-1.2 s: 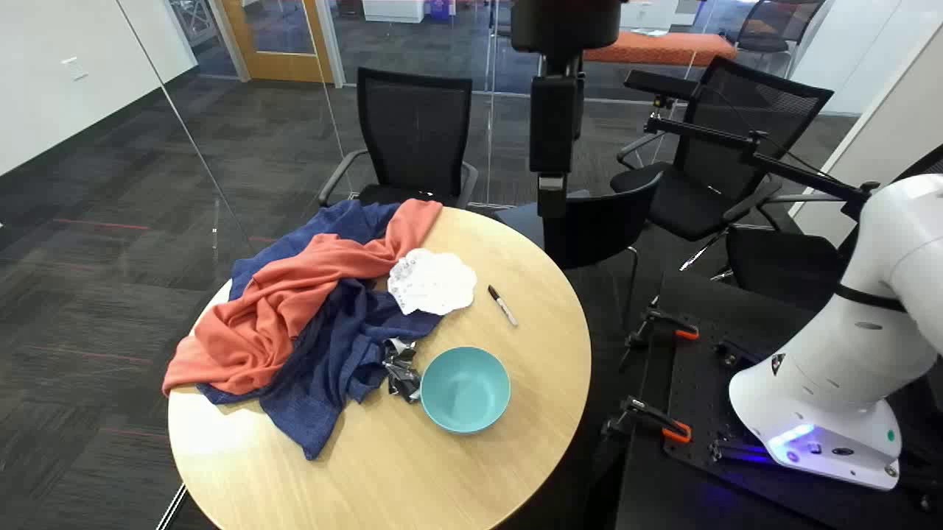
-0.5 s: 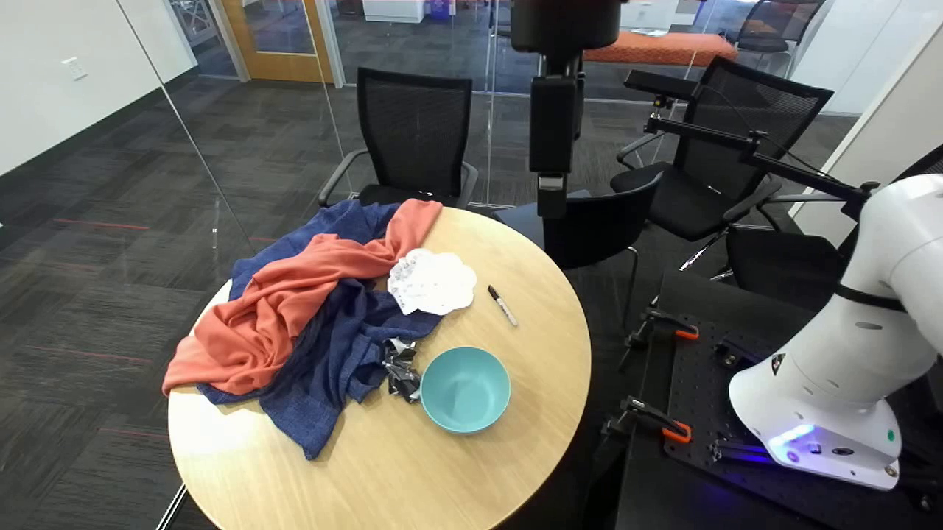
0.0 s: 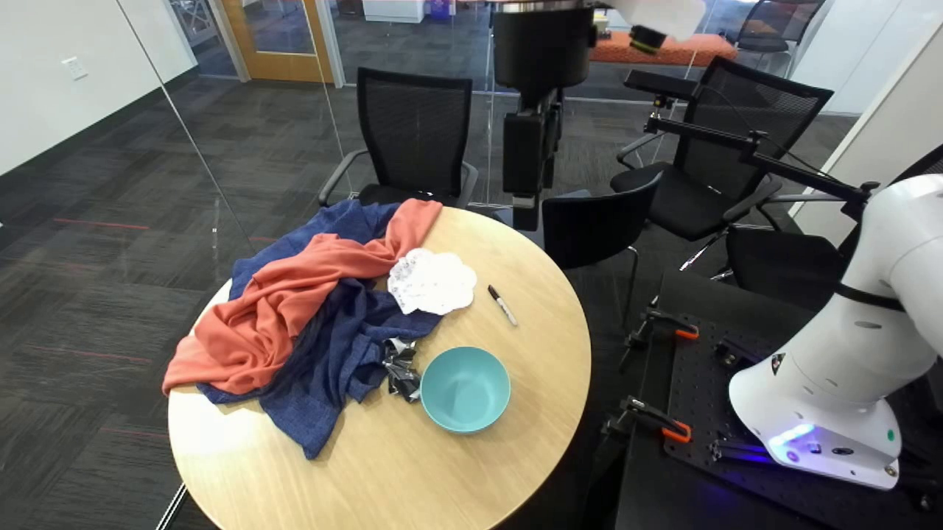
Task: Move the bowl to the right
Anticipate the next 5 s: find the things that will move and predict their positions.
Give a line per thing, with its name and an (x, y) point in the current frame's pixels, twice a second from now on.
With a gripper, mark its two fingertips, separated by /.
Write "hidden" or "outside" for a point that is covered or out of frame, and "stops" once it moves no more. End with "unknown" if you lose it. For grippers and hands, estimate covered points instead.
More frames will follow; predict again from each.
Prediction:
gripper: (538, 187)/(523, 225) (512, 231)/(492, 268) (508, 274)/(488, 311) (505, 297)/(484, 332) (506, 297)/(484, 333) (500, 303)/(477, 334) (497, 316)/(474, 346) (492, 331)/(470, 360) (491, 342)/(469, 370) (483, 355)/(474, 367) (475, 360)/(473, 362)

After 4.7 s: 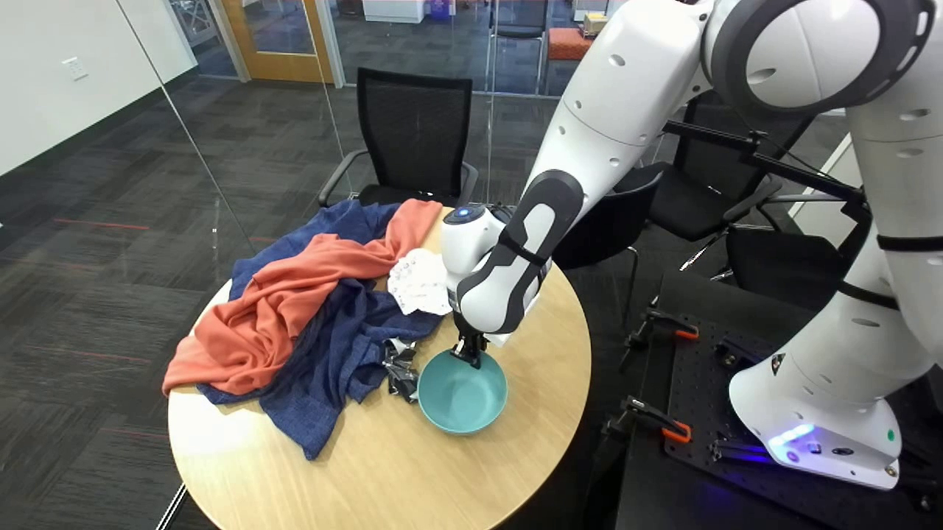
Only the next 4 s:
teal bowl: (463, 390) (452, 377) (452, 362) (453, 345) (457, 288) (470, 241) (487, 234) (495, 236) (495, 239)
crumpled black and silver wrapper: (402, 370) (396, 360) (395, 353) (396, 346) (404, 344) stops
gripper: (479, 360)/(476, 364) (473, 359)/(472, 362) (472, 357)/(471, 359) (483, 324)/(481, 325) (491, 282)/(489, 282) (506, 245)/(503, 245) (523, 240)/(521, 239) (525, 250)/(523, 249) (527, 256)/(518, 251)

